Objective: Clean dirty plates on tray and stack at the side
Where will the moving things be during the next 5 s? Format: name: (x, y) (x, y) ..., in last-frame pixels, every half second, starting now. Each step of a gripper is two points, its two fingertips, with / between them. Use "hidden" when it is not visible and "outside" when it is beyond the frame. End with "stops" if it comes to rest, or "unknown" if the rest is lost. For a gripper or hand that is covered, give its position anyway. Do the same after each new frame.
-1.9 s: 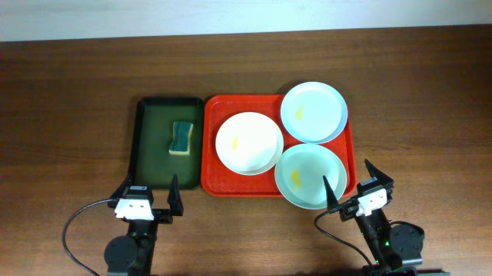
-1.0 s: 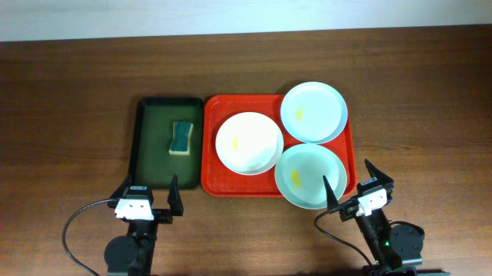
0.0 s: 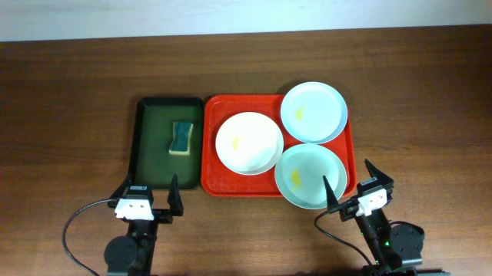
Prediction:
green and yellow sponge: (181, 138) (181, 138) (181, 138) (181, 138) (181, 138) (181, 138) (181, 138) (181, 138) (181, 138) (179, 136) (168, 128)
robot's left gripper: (129, 179)/(172, 180) (118, 179)/(165, 182) (112, 148)/(163, 147) (116, 115)/(165, 111) (144, 101)/(145, 101) (141, 90)/(150, 89) (163, 112)/(172, 111) (183, 133)/(192, 134) (177, 141)/(187, 141) (182, 142)/(182, 142) (162, 112)/(162, 112)

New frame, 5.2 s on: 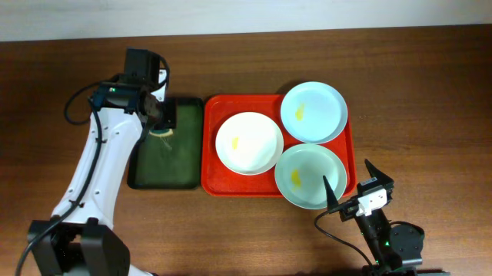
green and yellow sponge: (161, 123) (167, 132) (170, 135) (170, 135) (170, 133) (170, 130) (188, 130) (229, 130) stops
robot's left gripper: (161, 119)/(161, 119) (166, 135)/(166, 135) (166, 136)/(166, 136) (166, 136)/(166, 136) (166, 133)/(166, 133) (165, 131)/(165, 131) (184, 119)/(184, 119) (238, 126)/(238, 126) (240, 133)/(240, 133) (235, 131)/(235, 131) (235, 134)/(235, 134)
robot's right gripper: (325, 176)/(364, 160) (325, 176)/(364, 160) (325, 176)/(364, 160) (325, 176)/(364, 160) (325, 176)/(364, 160) (325, 176)/(364, 160) (325, 176)/(364, 160) (321, 179)/(356, 162) (315, 120)/(327, 122) (284, 139)/(295, 139) (276, 141)/(283, 141)

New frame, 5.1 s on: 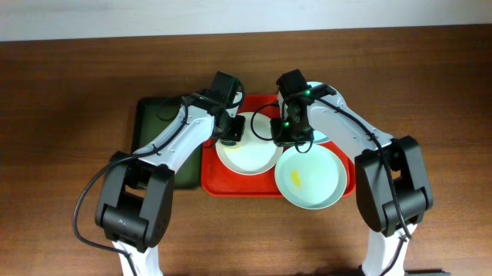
green and yellow sponge: (231, 133) (231, 133) (230, 134) (225, 138) (226, 139) (227, 138) (227, 138) (224, 138) (220, 139) (228, 152) (226, 143)
robot's left gripper: (235, 134)/(235, 134) (235, 134)/(235, 134) (232, 140)/(232, 140) (229, 141)/(229, 141) (230, 141)/(230, 141) (228, 140)/(228, 140) (241, 137)/(241, 137) (226, 138)/(226, 138) (233, 147)/(233, 147) (230, 156)/(230, 156) (241, 146)/(241, 146)

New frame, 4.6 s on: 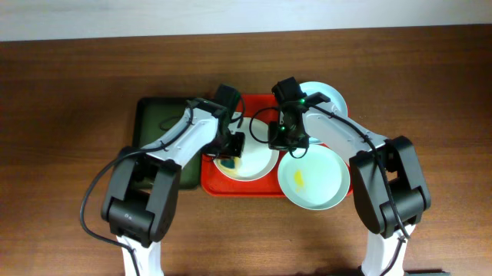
green and yellow sponge: (230, 155) (224, 140) (241, 138) (198, 135) (171, 134) (168, 139) (165, 143) (165, 143) (165, 143) hidden hidden
white plate: (246, 149) (245, 149) (245, 148) (245, 147) (245, 147) (245, 146) (239, 144) (211, 135) (182, 125) (171, 134) (174, 130)
robot's left gripper: (236, 160)/(236, 160) (230, 143)/(230, 143) (248, 142)/(248, 142) (225, 121)/(225, 121) (166, 144)/(167, 144) (127, 105)/(169, 97) (113, 97)/(159, 87) stops
robot's right gripper: (278, 148)/(278, 148) (278, 148)/(278, 148) (279, 148)/(279, 148) (278, 148)/(279, 148) (278, 149)/(280, 149) (277, 149)/(282, 150) (278, 148)/(278, 148) (262, 124)/(262, 124) (213, 122)/(213, 122) (195, 129)/(195, 129) (197, 128)/(197, 128)

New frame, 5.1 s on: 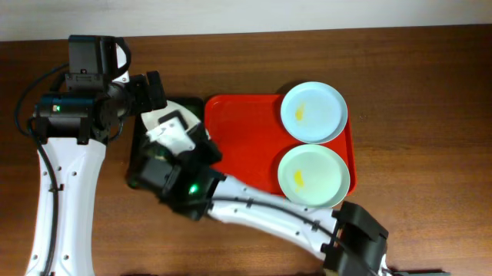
white plate: (175, 129) (245, 110) (324, 123) (392, 133) stops
robot's right gripper: (201, 126)/(201, 126) (282, 111)/(282, 111) (433, 133)/(433, 133) (416, 145)/(427, 156) (364, 132)/(364, 132) (349, 143)/(355, 143) (350, 145)/(354, 145) (349, 145)/(352, 145) (346, 145)/(351, 145) (336, 147)/(371, 152) (335, 144)/(369, 149)

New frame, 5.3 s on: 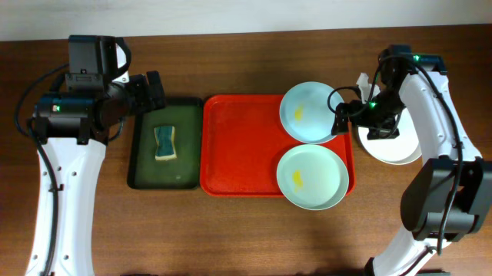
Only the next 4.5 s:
pale green plate: (312, 177) (312, 177) (302, 182) (262, 162) (253, 150) (254, 147) (254, 147) (253, 148) stops
robot's right gripper: (332, 133)/(365, 137) (340, 182)/(351, 186) (338, 188)/(338, 188) (288, 164)/(288, 164) (280, 151)/(296, 158) (279, 153)/(311, 157) (287, 147)/(292, 147) (286, 145)/(291, 145) (286, 148)/(286, 148) (287, 155)/(288, 155)

